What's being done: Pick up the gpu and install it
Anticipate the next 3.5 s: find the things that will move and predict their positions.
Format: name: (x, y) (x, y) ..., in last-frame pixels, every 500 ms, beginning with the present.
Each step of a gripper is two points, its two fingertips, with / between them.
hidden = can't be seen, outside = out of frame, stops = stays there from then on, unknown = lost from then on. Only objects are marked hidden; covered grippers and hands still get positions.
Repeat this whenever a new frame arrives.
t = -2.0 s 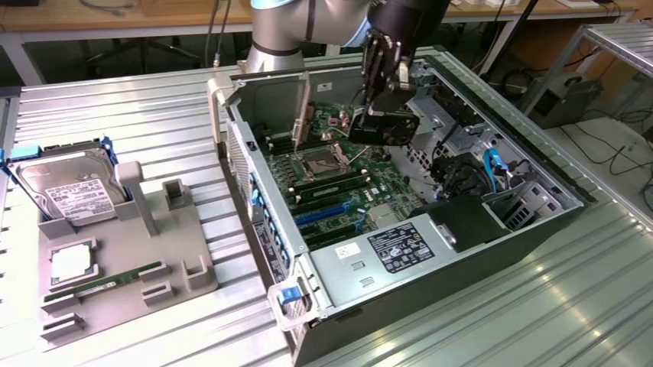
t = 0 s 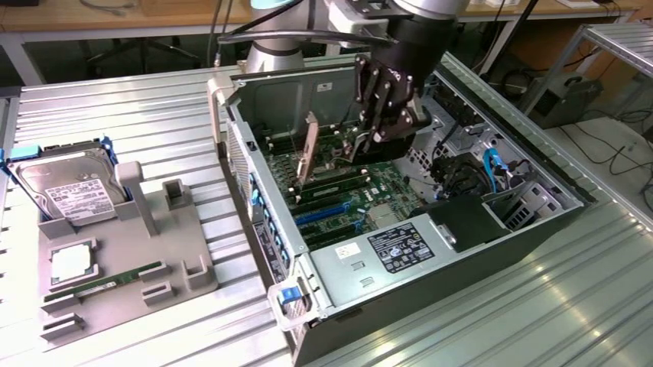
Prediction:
graphics card: (364, 147) (359, 152) (353, 158) (347, 164) (342, 169) (339, 176) (336, 183) (333, 189)
gripper: (365, 139)/(371, 148) (358, 146)/(364, 155) (351, 151)/(357, 160) (345, 158)/(350, 166) (340, 162)/(345, 171) (338, 169)/(343, 177) (336, 174)/(341, 183) (333, 181)/(338, 189)

